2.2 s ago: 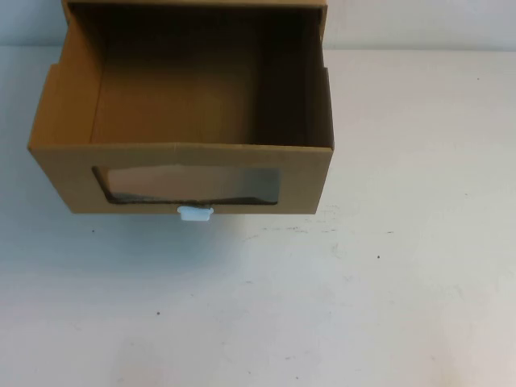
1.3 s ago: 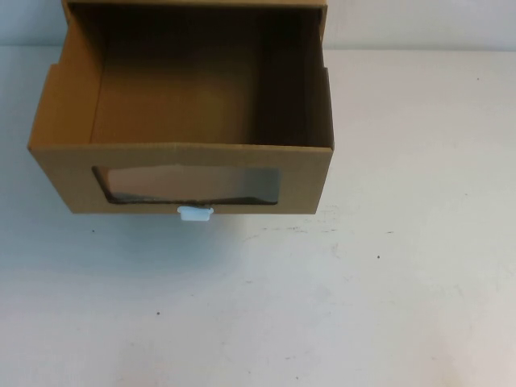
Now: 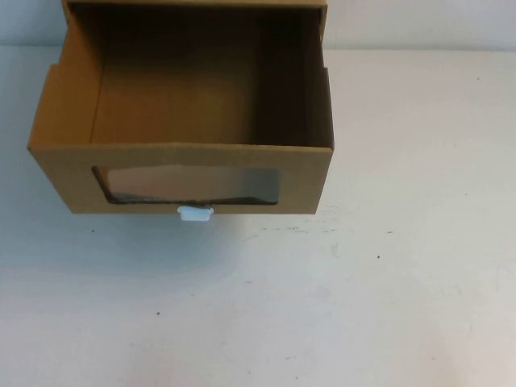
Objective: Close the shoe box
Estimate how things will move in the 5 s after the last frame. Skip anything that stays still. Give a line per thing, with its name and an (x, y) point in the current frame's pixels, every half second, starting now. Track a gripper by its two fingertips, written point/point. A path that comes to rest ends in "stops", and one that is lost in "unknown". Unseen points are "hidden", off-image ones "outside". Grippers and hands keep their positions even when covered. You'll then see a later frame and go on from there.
right gripper: outside outside outside outside outside outside outside outside (389, 271)/(388, 249) (249, 308)/(243, 282) (180, 280)/(173, 262)

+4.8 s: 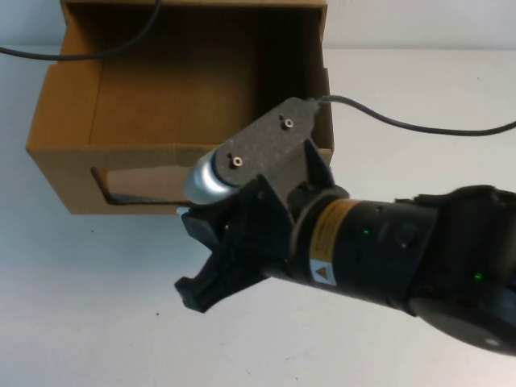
brown cardboard shoe box drawer with window: (185, 111) (185, 111) (186, 105) (189, 92) (191, 84) (192, 82) (195, 76) (199, 69) (204, 65) (210, 62) (211, 60)
right gripper: (188, 303)/(181, 285) (168, 244)/(161, 228) (158, 202)/(151, 185) (164, 164)/(159, 149) (165, 135)/(160, 120) (157, 114)/(152, 98) (165, 91)/(161, 75) (169, 77)/(164, 62) (173, 69)/(169, 53) (181, 69)/(177, 53) (191, 58)/(186, 42)

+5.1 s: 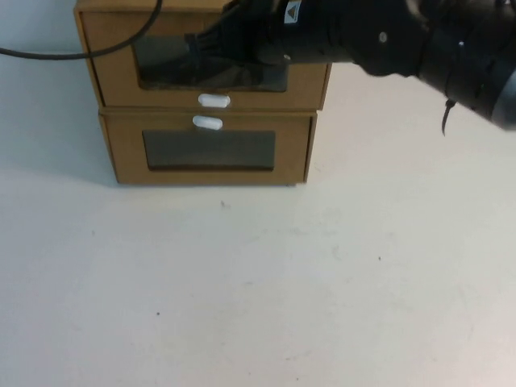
right gripper: (193, 54)/(188, 38) (308, 34)/(302, 14) (478, 89)/(475, 68) outside outside outside outside outside outside outside outside

